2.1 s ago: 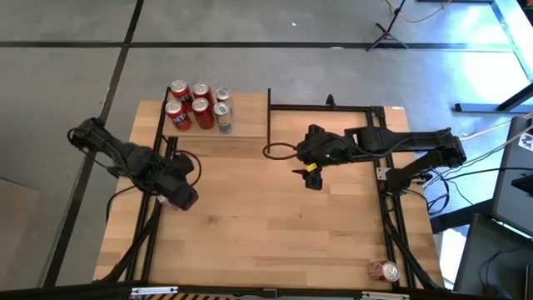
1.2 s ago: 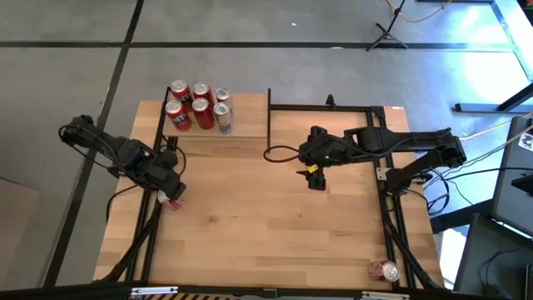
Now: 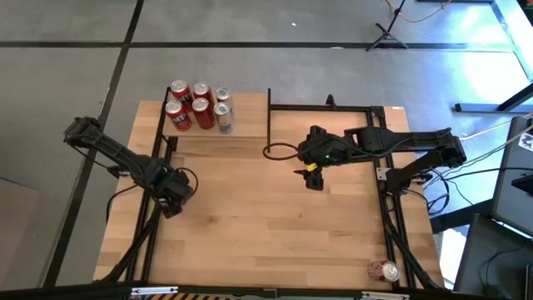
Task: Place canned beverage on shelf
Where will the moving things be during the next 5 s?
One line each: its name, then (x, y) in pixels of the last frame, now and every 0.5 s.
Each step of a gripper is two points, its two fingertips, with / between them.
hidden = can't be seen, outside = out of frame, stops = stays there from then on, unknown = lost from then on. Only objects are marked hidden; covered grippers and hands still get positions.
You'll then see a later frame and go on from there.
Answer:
pink-red soda can: (172, 200) (174, 201) (201, 203) (219, 202) (238, 201) (249, 202) stops
robot's left gripper: (164, 192)/(172, 208) (169, 197)/(176, 208) (193, 197)/(201, 208) (227, 192)/(236, 202) (239, 195)/(248, 205) (242, 196)/(251, 207) (241, 195)/(252, 209) (230, 190)/(238, 209) (203, 202)/(208, 222) (200, 207)/(203, 228) (200, 208)/(202, 228)
robot's right gripper: (295, 171)/(297, 151) (295, 171)/(297, 151) (301, 176)/(303, 157) (315, 182)/(318, 165) (315, 182)/(318, 165) (314, 182)/(317, 165) (314, 182)/(316, 165) (301, 183)/(304, 167) (261, 199)/(263, 182) (246, 206)/(249, 190) (244, 207)/(247, 191)

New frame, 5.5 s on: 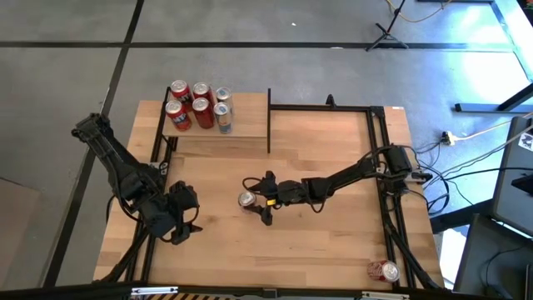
pink-red soda can: (248, 203) (248, 202) (248, 201) (244, 200) (240, 158) (249, 115) (250, 108) stops
robot's left gripper: (200, 208)/(202, 228) (200, 208)/(202, 228) (200, 208)/(202, 228) (199, 210)/(201, 230) (200, 205)/(202, 226) (203, 199)/(208, 218) (206, 195)/(213, 211) (207, 192)/(215, 208) (207, 192)/(215, 208) (208, 191)/(216, 207) (204, 203)/(207, 223)
robot's right gripper: (244, 206)/(247, 190) (245, 209)/(248, 190) (242, 207)/(246, 187) (238, 204)/(241, 190) (234, 167)/(237, 152) (243, 117)/(246, 103) (247, 106)/(249, 93) (244, 110)/(245, 97) (242, 106)/(245, 89) (247, 105)/(248, 84) (254, 167)/(253, 141)

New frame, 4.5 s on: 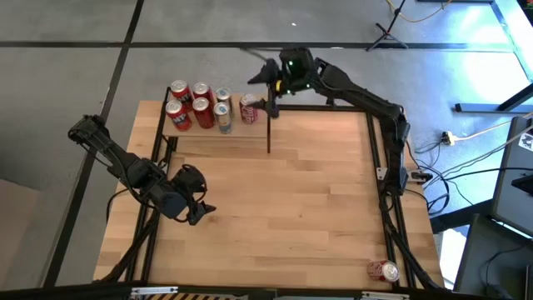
red cola can: (383, 271) (383, 271) (383, 271) hidden hidden hidden hidden hidden hidden (333, 259) hidden
robot's left gripper: (208, 191)/(216, 207) (204, 203)/(207, 223) (201, 214)/(202, 236) (202, 215)/(202, 237) (204, 212)/(205, 234) stops
robot's right gripper: (247, 105)/(248, 84) (254, 167)/(253, 141) (279, 231)/(282, 203) (326, 269)/(333, 244) (372, 269)/(384, 247) (378, 271)/(394, 253) (379, 275)/(397, 260) (379, 277)/(397, 262) (380, 279)/(392, 267) (343, 265)/(349, 250) (318, 218)/(320, 202)

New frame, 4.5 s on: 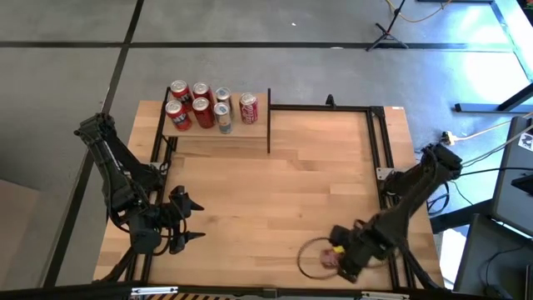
red cola can: (333, 259) hidden hidden hidden hidden (312, 207) (312, 207) (312, 207) (311, 208) (306, 207) (286, 175)
robot's right gripper: (343, 265)/(349, 250) (318, 218)/(320, 202) (320, 212)/(319, 197) (315, 217)/(314, 196) (315, 204)/(319, 185) (317, 210)/(325, 192) (311, 216)/(320, 201) (309, 209)/(318, 194) (305, 212)/(314, 197) (302, 209)/(309, 197) (280, 186)/(285, 172)

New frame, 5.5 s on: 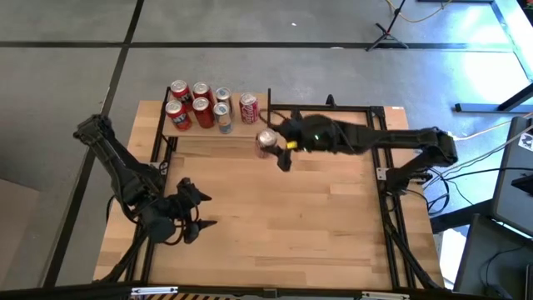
red cola can: (266, 143) (255, 122) (248, 125) (249, 119) stops
robot's left gripper: (212, 201)/(216, 222) (217, 189)/(225, 208) (219, 185)/(227, 203) (219, 185)/(227, 203) (219, 185)/(227, 203) (223, 186)/(231, 204) (237, 179)/(240, 193) (246, 179)/(246, 179) (244, 158)/(244, 158) (240, 166)/(240, 166) (219, 164)/(219, 165)
robot's right gripper: (263, 146)/(268, 131) (250, 125)/(255, 112) (244, 126)/(249, 113) (245, 120)/(251, 107) (244, 120)/(251, 104) (260, 113)/(265, 93) (285, 137)/(285, 135) (306, 151)/(306, 151) (325, 154)/(325, 154) (329, 153)/(329, 153) (327, 158)/(327, 158)

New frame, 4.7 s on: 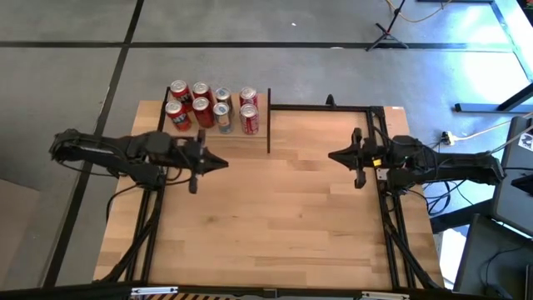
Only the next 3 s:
robot's left gripper: (231, 163)/(231, 164) (214, 165)/(214, 166) (206, 166)/(206, 167) (209, 169)/(209, 169) stops
robot's right gripper: (328, 156)/(328, 156) (327, 161)/(327, 161) (330, 166)/(330, 166) (333, 169)/(333, 169) (331, 174)/(331, 174) stops

